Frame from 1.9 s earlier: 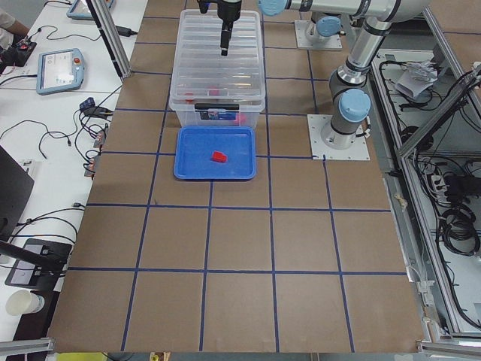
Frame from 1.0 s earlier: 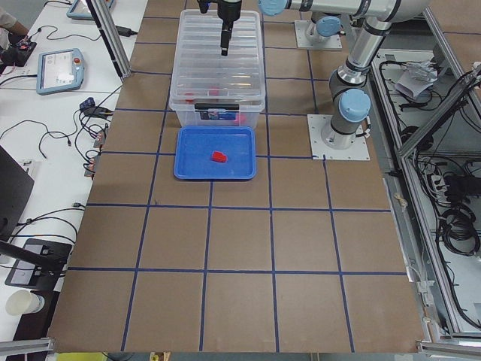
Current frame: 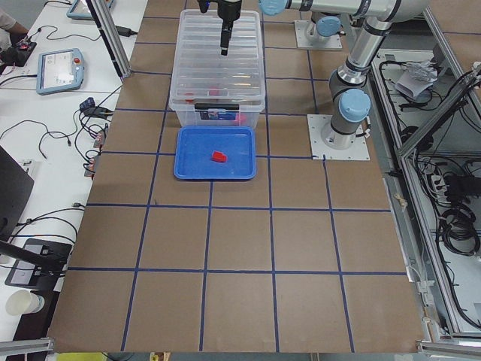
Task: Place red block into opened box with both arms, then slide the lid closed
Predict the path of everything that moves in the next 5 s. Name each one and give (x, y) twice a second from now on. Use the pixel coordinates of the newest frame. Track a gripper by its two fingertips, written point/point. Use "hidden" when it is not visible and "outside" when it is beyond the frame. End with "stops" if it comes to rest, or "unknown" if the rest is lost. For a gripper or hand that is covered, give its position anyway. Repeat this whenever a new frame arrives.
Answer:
clear ribbed box lid: (219, 55) (219, 54) (219, 54) (219, 53) (219, 52) (219, 48) (219, 45) (220, 38) (220, 33) (220, 28) (220, 26)
robot's left gripper: (224, 56)/(227, 42) (224, 56)/(227, 42) (224, 56)/(227, 42) (225, 56)/(227, 42) (225, 56)/(227, 42) (224, 56)/(227, 42) (224, 56)/(227, 42) (223, 54)/(226, 40) (226, 57)/(228, 42) (225, 87)/(224, 70) (216, 125)/(217, 106)
robot's right gripper: outside (223, 1)/outside (219, 9)/outside (219, 16)/(222, 6) (219, 16)/(223, 6) (219, 14)/(223, 3) (219, 9)/outside (219, 2)/outside outside outside outside

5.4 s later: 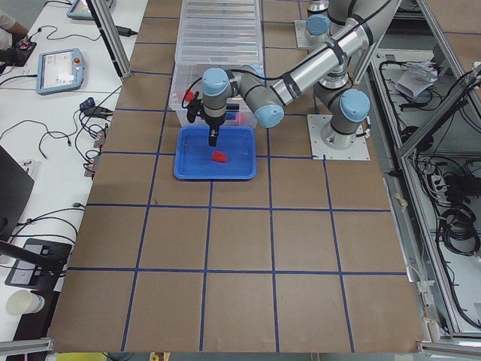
red block: (219, 156) (219, 156) (219, 157) (219, 157) (218, 156) (216, 150) (213, 128) (211, 100) (210, 79) (213, 88) (217, 98)
robot's left gripper: (214, 145)/(217, 127) (216, 160)/(219, 142) (218, 166)/(221, 149) (219, 165)/(221, 150) (219, 164)/(220, 153) (217, 159)/(218, 152) (209, 125)/(210, 117) (209, 82)/(211, 76) (209, 84)/(210, 78) (212, 97)/(212, 91) (217, 104)/(217, 99)

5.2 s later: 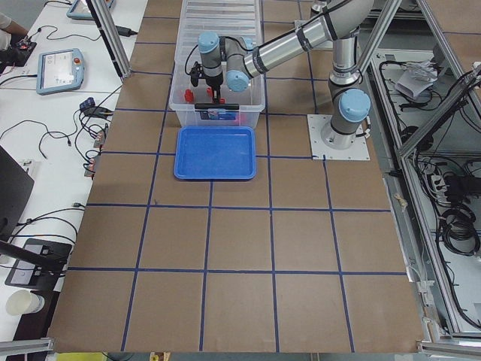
clear ribbed box lid: (220, 25) (220, 25) (220, 25) (220, 25) (220, 25) (220, 25) (220, 25) (220, 26) (220, 28) (220, 30) (220, 38)
robot's left gripper: (219, 106)/(218, 100) (216, 107)/(216, 93) (213, 88)/(213, 73) (217, 59)/(217, 43) (218, 51)/(219, 36) (220, 55)/(221, 41) (222, 53)/(223, 38) stops

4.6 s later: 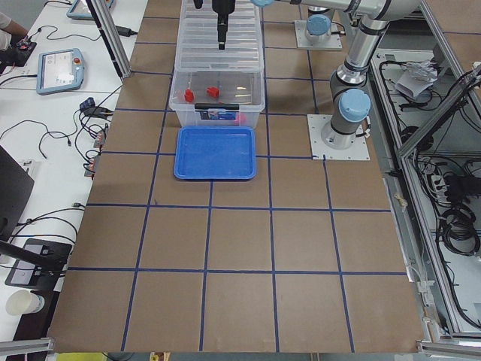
clear ribbed box lid: (220, 31) (220, 40) (219, 46) (219, 51) (219, 54) stops
robot's right gripper: outside (218, 1)/outside (217, 10)/outside (216, 12)/(219, 1) (216, 13)/(219, 3) (212, 4)/outside outside outside stops

